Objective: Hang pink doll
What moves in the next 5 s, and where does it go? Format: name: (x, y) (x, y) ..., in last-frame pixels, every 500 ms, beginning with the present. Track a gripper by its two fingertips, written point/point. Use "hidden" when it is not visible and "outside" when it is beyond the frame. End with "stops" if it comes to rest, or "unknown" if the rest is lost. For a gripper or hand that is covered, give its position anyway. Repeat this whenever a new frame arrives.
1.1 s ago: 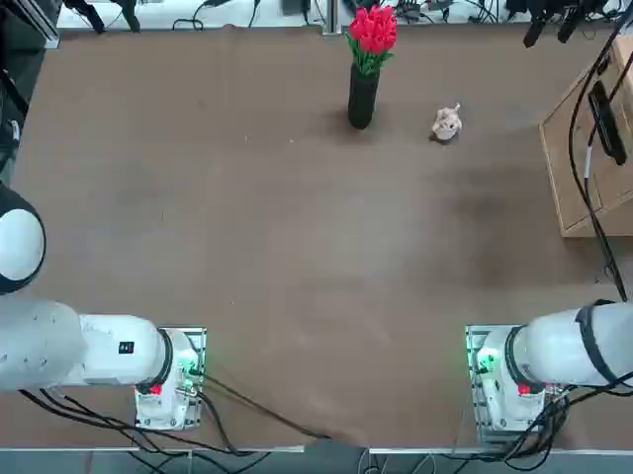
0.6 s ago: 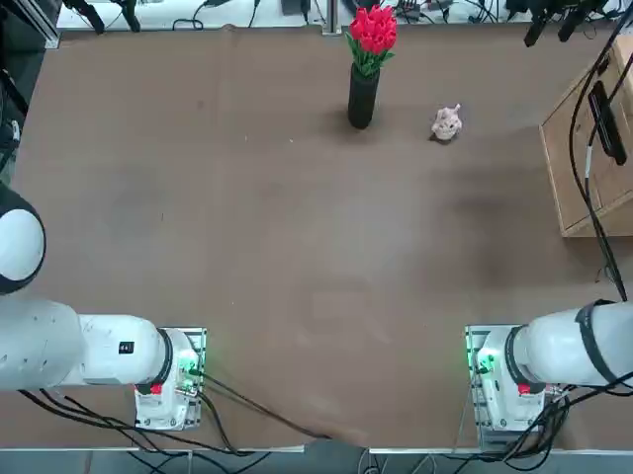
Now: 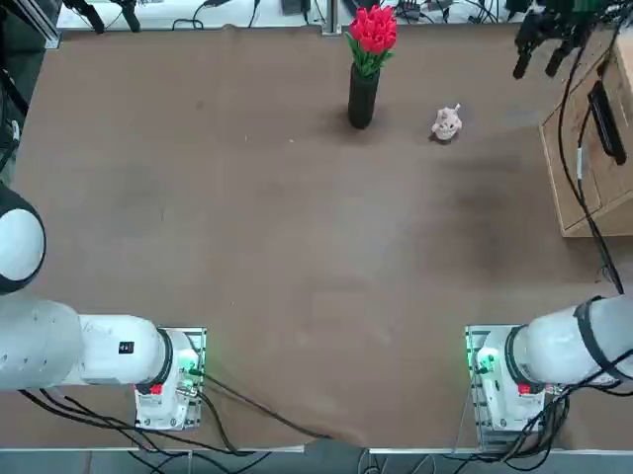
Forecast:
pink plush doll: (446, 123) (446, 123) (446, 123) (446, 123) (446, 123) (446, 124) (446, 125) (448, 124) (466, 110) (524, 75) (553, 68)
right gripper: (517, 78)/(550, 76) (490, 91)/(522, 98) (448, 92)/(470, 109) (439, 107)/(454, 128) (436, 122)/(445, 144) (439, 125)/(443, 142) (441, 128)/(441, 139) (444, 126)/(441, 134) (462, 111)/(459, 118) (513, 73)/(510, 79) (543, 60)/(541, 68)

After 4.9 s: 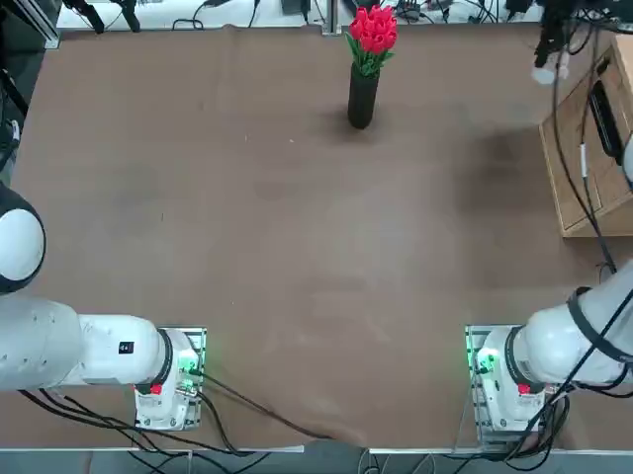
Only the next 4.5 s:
pink plush doll: (551, 67) (561, 71) (567, 74) (571, 78) (574, 81) stops
right gripper: (540, 60)/(538, 67) (552, 61)/(552, 69) (558, 64)/(558, 72) (561, 67)/(562, 75) (563, 68)/(565, 79) (558, 61)/(565, 80) (553, 46)/(571, 74) (542, 41)/(567, 63) (529, 41)/(559, 52) (516, 40)/(551, 40)

